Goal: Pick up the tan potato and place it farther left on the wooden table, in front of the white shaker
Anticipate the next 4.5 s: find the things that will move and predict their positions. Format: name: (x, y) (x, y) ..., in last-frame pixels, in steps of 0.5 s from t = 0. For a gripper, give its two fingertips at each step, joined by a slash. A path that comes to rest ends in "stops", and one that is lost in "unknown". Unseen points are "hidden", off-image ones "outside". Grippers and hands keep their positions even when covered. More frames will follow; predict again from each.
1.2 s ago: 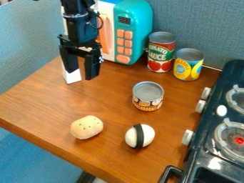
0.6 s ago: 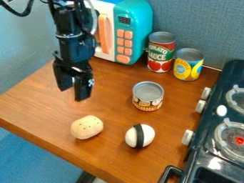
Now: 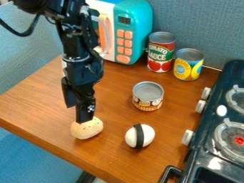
tan potato: (87, 127) (87, 127) (86, 127) (82, 116) (72, 97) (55, 84) (43, 96) (39, 102) (43, 104) (48, 107)
black robot gripper: (72, 106)/(84, 121) (79, 118)/(89, 136) (80, 121)/(90, 138) (76, 111)/(86, 126) (65, 94)/(77, 106) (48, 86)/(62, 93) (35, 97)/(49, 104) (31, 103)/(45, 110) (32, 97)/(49, 104) (34, 91)/(53, 97)

